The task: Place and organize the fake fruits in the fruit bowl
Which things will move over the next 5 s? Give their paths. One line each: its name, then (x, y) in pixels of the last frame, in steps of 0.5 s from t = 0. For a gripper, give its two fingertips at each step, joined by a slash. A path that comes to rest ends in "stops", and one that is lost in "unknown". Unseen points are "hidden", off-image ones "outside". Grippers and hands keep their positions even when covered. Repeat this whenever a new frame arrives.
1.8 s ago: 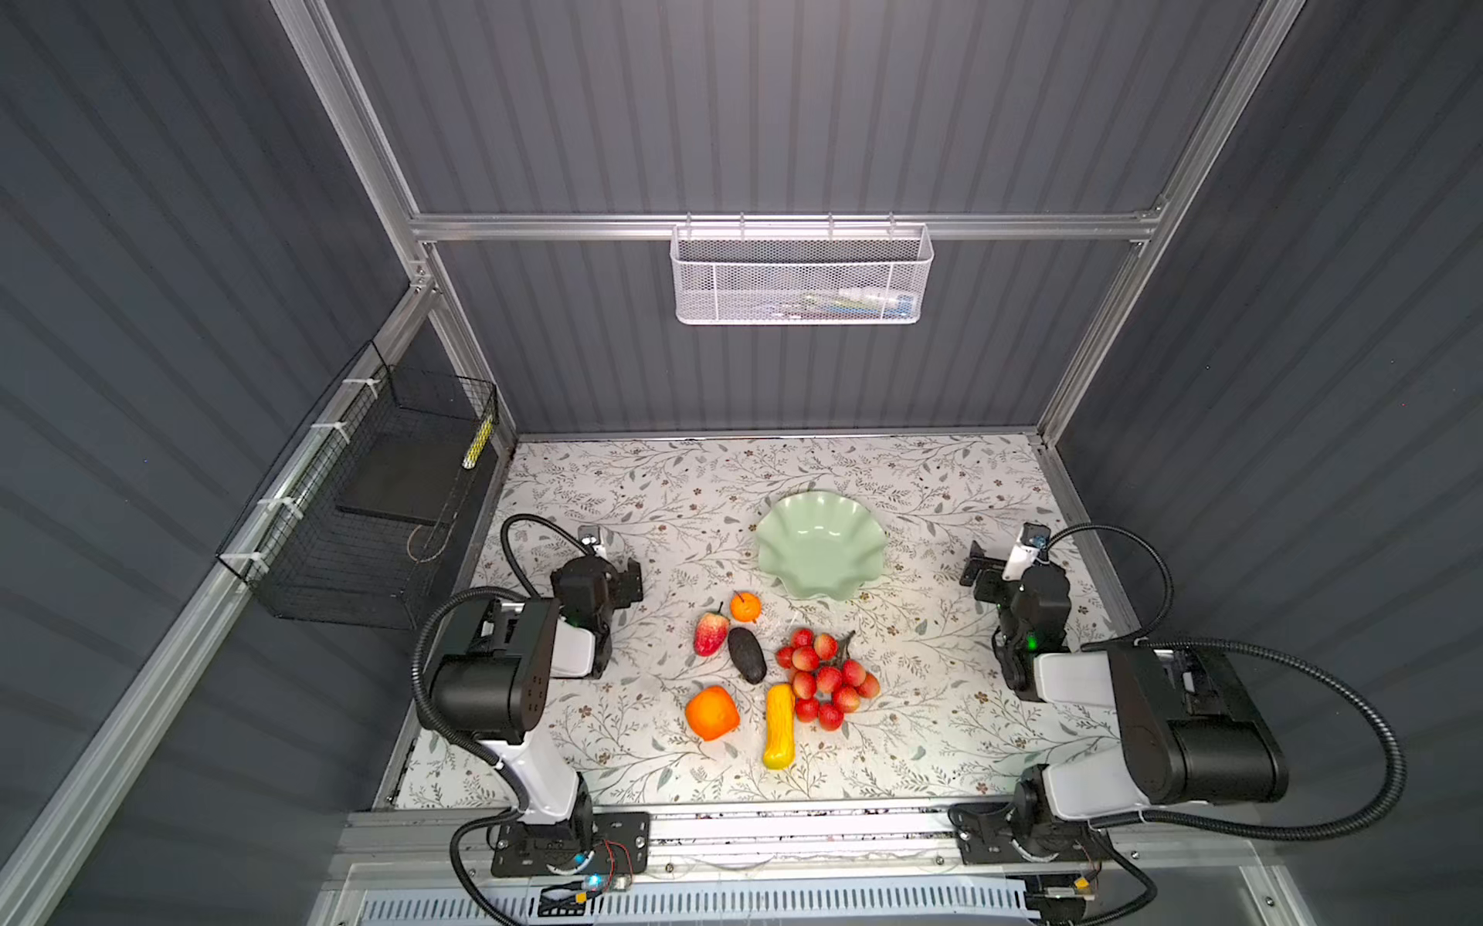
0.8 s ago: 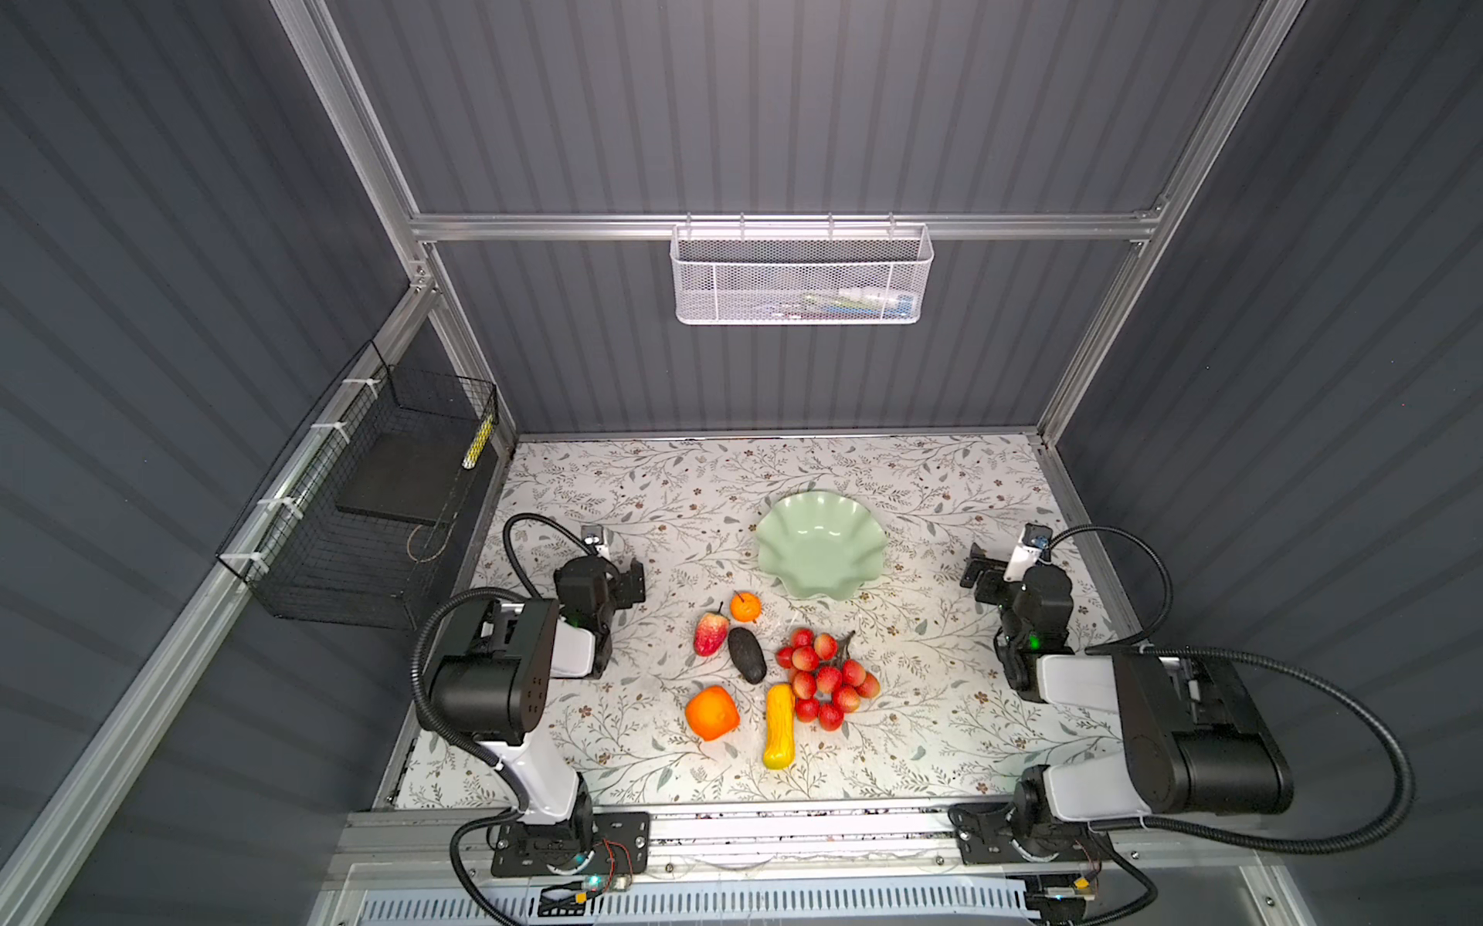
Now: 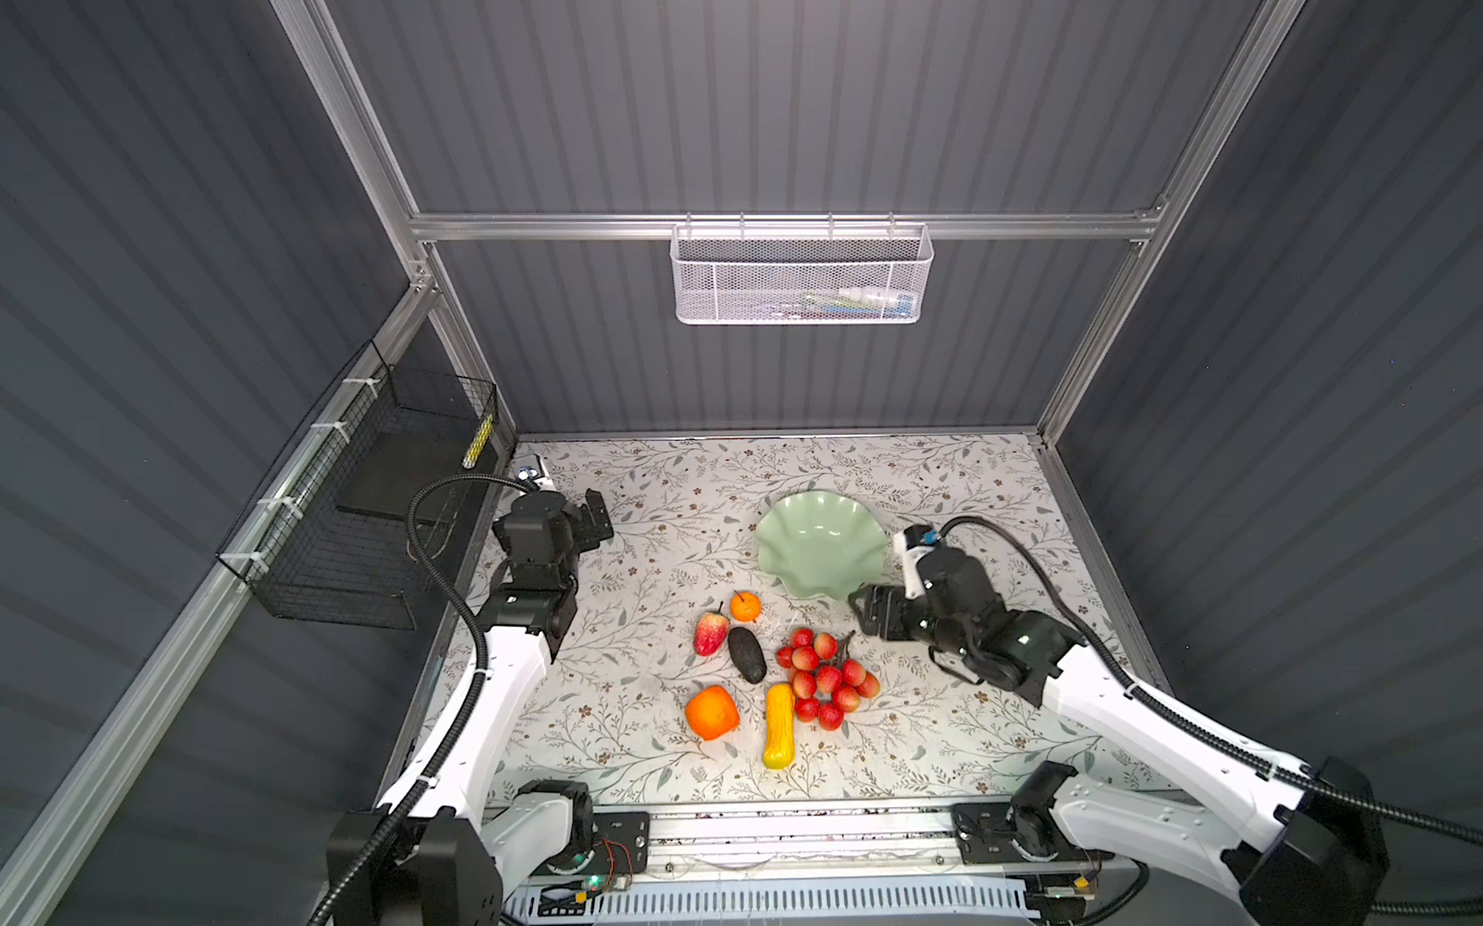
yellow oblong fruit: (779, 725) (779, 725) (777, 720) (811, 616) (829, 543) (823, 545) (820, 551) (820, 551) (820, 551) (829, 552) (836, 553)
large orange: (711, 713) (711, 713) (711, 713) (711, 713) (711, 713) (711, 713) (710, 711) (749, 625) (780, 546) (794, 532) (802, 532)
robot's left gripper: (524, 511)/(589, 494) (514, 522)/(579, 501) (504, 521)/(570, 498) (514, 527)/(578, 504) (600, 562)/(655, 551) (658, 663)/(710, 652) (683, 704)/(735, 700) (734, 616)/(769, 620) (777, 508)/(808, 514) (775, 514)/(817, 522) (687, 469)/(747, 467)
robot's right gripper: (850, 598)/(891, 599) (768, 703)/(804, 693) (761, 715)/(782, 708) (793, 592)/(808, 591) (814, 523)/(828, 524) (810, 509)/(843, 512) (834, 482)/(884, 489) (854, 505)/(907, 514) (897, 531)/(952, 542) (902, 547)/(959, 559) (806, 574)/(853, 565)

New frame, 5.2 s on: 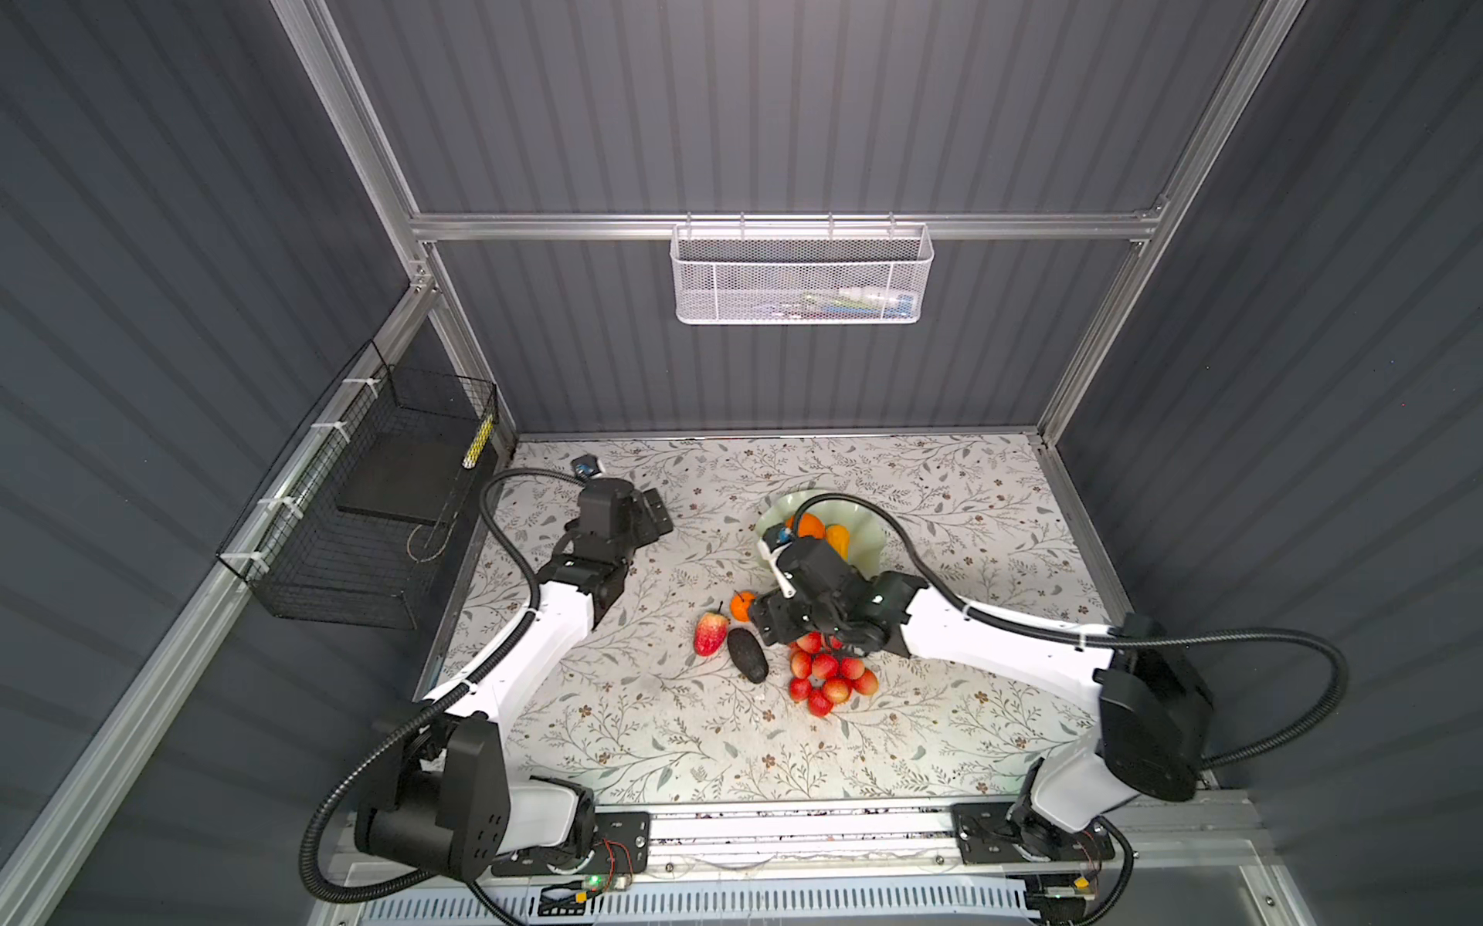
dark avocado: (746, 653) (746, 653) (779, 585) (806, 546) (799, 558) stops
red apple: (709, 632) (709, 632) (709, 632) (709, 632) (709, 632) (709, 632) (709, 630) (793, 557) (853, 534) stops
robot's left gripper: (604, 519)/(658, 498) (587, 564)/(640, 537) (594, 571)/(646, 544) (638, 599)/(680, 573) (681, 617)/(723, 600) (684, 634)/(726, 620) (702, 632)/(723, 627) (757, 528)/(777, 529) (855, 527)/(874, 530) (841, 530)/(881, 535) (733, 473)/(793, 476)
robot's right gripper: (749, 613)/(791, 593) (734, 658)/(764, 636) (750, 627)/(771, 614) (802, 551)/(824, 545) (788, 559)/(808, 549) (780, 541)/(823, 526) (812, 510)/(864, 507) (860, 509)/(909, 519) (917, 531)/(965, 547) (914, 540)/(962, 557) (839, 557)/(886, 557)

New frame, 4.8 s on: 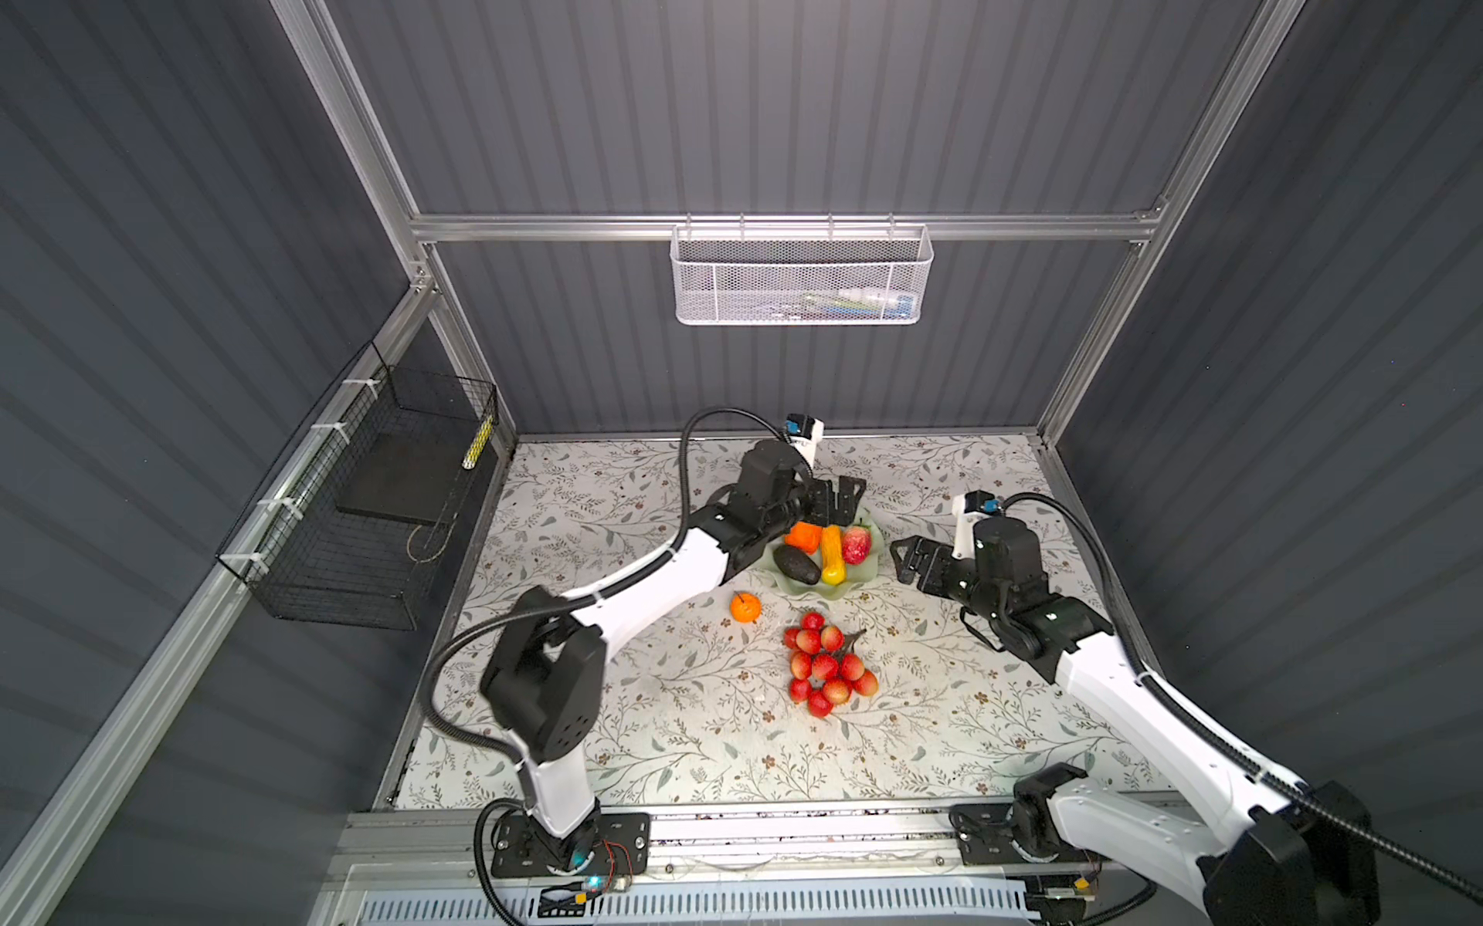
small tangerine: (744, 607) (744, 607) hidden hidden hidden hidden hidden hidden (823, 509) stops
robot's left gripper: (811, 475)/(863, 484) (622, 564)/(676, 544) (599, 582)/(652, 555) (596, 584)/(650, 557) (596, 585)/(650, 558) (613, 581)/(667, 559) (661, 562)/(712, 555) (769, 562)/(812, 578) (864, 592)/(888, 619) (857, 624)/(874, 648) (851, 638)/(853, 641)
robot's right gripper: (891, 546)/(937, 558) (756, 581)/(802, 567) (721, 615)/(764, 595) (724, 614)/(756, 600) (738, 585)/(760, 577) (816, 510)/(838, 507) (810, 505)/(844, 501) (844, 512)/(895, 515) (943, 533)/(986, 558) (979, 552)/(1016, 585) (978, 557)/(1013, 592)

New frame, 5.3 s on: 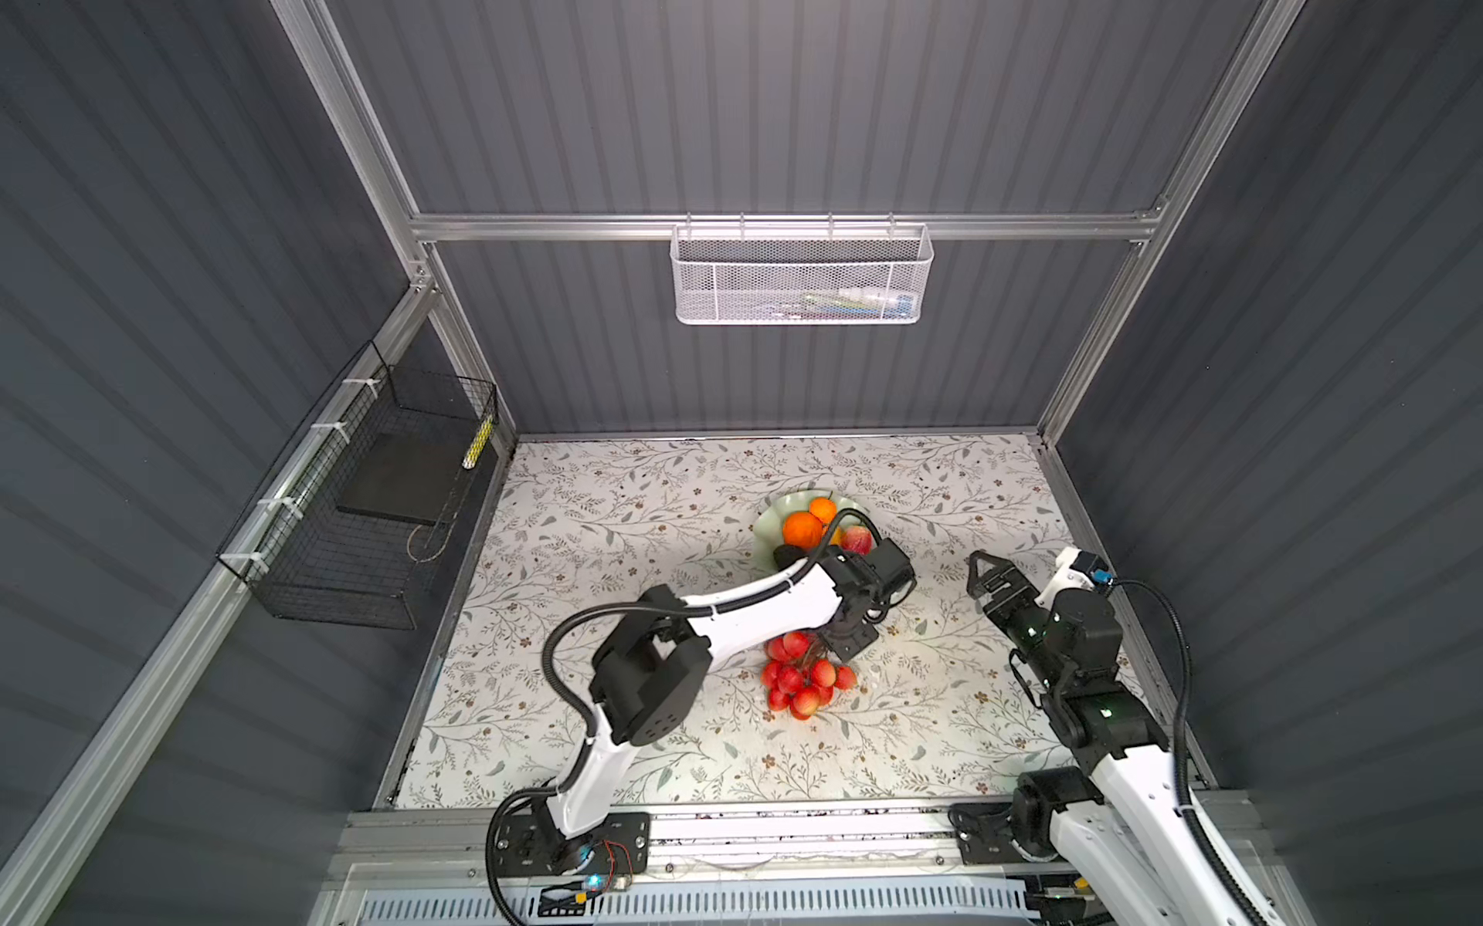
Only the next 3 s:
bunch of red berries: (806, 671) (748, 593) (782, 542) (793, 547) stops
robot's left gripper: (836, 633)/(838, 636) (770, 536)/(773, 538) (800, 488)/(803, 490) (814, 498)/(817, 500) (792, 477)/(841, 504) (599, 529)/(661, 532) (575, 571)/(630, 567)
robot's right gripper: (975, 554)/(1009, 590) (966, 548)/(1001, 584) (969, 544)/(1004, 580) (970, 545)/(1006, 580) (966, 538)/(1007, 570) (963, 551)/(1024, 561) (971, 550)/(1029, 559)

